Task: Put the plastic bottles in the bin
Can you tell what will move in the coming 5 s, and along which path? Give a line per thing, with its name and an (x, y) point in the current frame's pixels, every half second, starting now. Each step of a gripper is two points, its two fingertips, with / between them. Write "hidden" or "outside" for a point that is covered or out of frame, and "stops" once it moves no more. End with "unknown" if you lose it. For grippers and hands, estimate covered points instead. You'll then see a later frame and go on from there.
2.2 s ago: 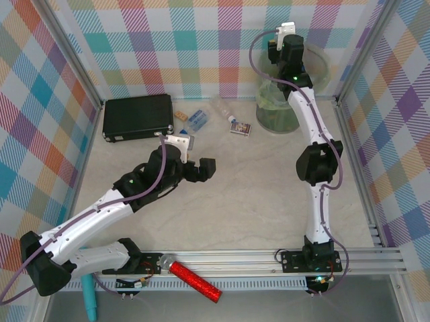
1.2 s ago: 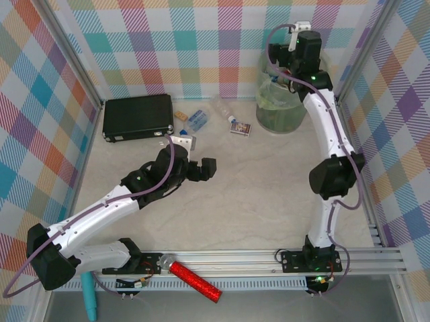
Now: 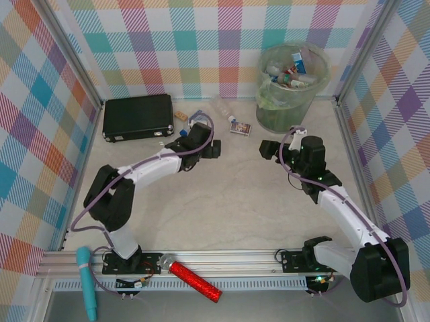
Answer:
blue-labelled plastic bottle: (195, 123) (196, 122) (198, 122) (202, 124) (200, 128) (204, 130) (206, 131) (206, 131) (234, 142) (236, 151) (242, 139)
robot's left gripper: (191, 141)/(215, 142) (187, 126)/(208, 124) (187, 122)/(207, 120) (191, 126)/(210, 126) (188, 122)/(209, 122) (193, 134)/(211, 136) (199, 142)/(206, 144) (199, 144)/(205, 146) (222, 157)/(228, 161) (225, 164)/(231, 169) (214, 156)/(236, 170)
robot's right gripper: (262, 141)/(281, 143) (261, 140)/(279, 141) (259, 140)/(277, 143) (259, 141)/(276, 143) (258, 141)/(276, 143) (258, 141)/(276, 144) (258, 141)/(276, 144) (255, 141)/(272, 144) (242, 135)/(252, 138) (238, 139)/(244, 143) (242, 132)/(249, 135)

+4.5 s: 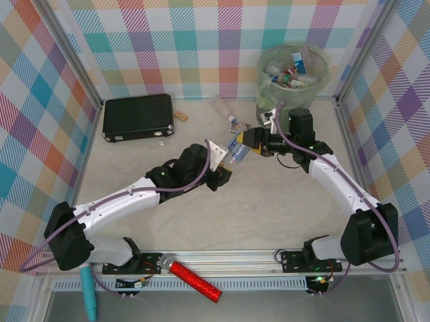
blue-labelled plastic bottle: (236, 151) (242, 139) (277, 86) (293, 70) (291, 67) (288, 66) stops
robot's left gripper: (225, 164)/(231, 169) (215, 156)/(236, 170) (192, 143)/(218, 153) (194, 144)/(220, 154) (193, 145)/(219, 154) (192, 147)/(218, 155) (193, 148)/(219, 156) (192, 146)/(217, 152) (192, 137)/(215, 132) (210, 132)/(227, 123) (223, 125)/(236, 117)
robot's right gripper: (238, 139)/(244, 143) (242, 133)/(249, 136) (285, 73)/(297, 77) (298, 53)/(312, 55) (291, 47)/(305, 48) (283, 49)/(295, 48) (278, 57)/(298, 55) (287, 37)/(314, 37) (276, 86)/(301, 89) (280, 126)/(303, 130) (276, 135)/(296, 140)

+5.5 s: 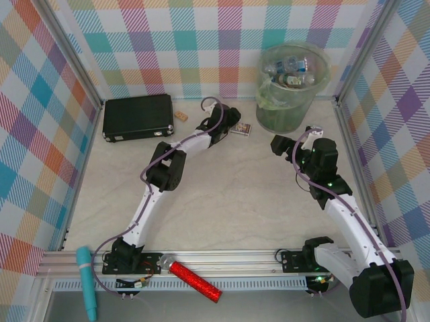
clear bottle with white cap: (222, 109) (222, 106) (211, 109) (218, 117) (231, 129) (238, 135) (239, 138) (263, 111) (294, 73) (293, 75) (291, 77)
robot's left gripper: (227, 119)/(237, 111) (227, 116)/(230, 113) (215, 119)/(218, 115) (219, 135)/(223, 133) (227, 144)/(233, 145) (229, 149)/(234, 151) (227, 150)/(236, 154) (207, 143)/(230, 148) (199, 144)/(223, 148) (197, 147)/(221, 151) (197, 147)/(221, 151)
robot's right gripper: (275, 135)/(295, 140) (275, 135)/(295, 140) (273, 135)/(292, 140) (258, 116)/(277, 119) (236, 113)/(251, 115) (233, 120)/(246, 123) (234, 123)/(243, 125) (263, 90)/(275, 92) (297, 50)/(312, 52) (289, 66)/(304, 67) (285, 69)/(305, 69)

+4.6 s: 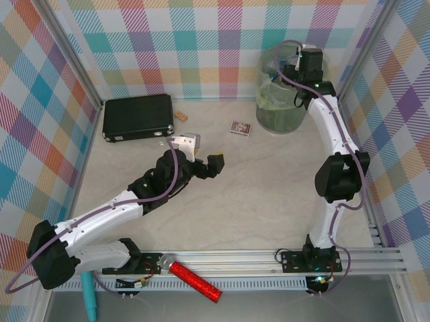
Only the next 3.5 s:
clear bottle with white cap: (293, 75) (290, 77) (288, 79) (285, 81) stops
robot's left gripper: (197, 147)/(221, 151) (197, 147)/(221, 151) (197, 147)/(221, 151) (193, 150)/(217, 153) (167, 144)/(194, 143) (122, 146)/(148, 140) (119, 163)/(142, 156) (132, 164)/(155, 159)
robot's right gripper: (288, 68)/(302, 69) (286, 64)/(308, 65) (288, 61)/(309, 61) (282, 73)/(302, 73) (290, 91)/(317, 93) (292, 151)/(316, 156) (287, 158)/(310, 160) (285, 155)/(308, 156)

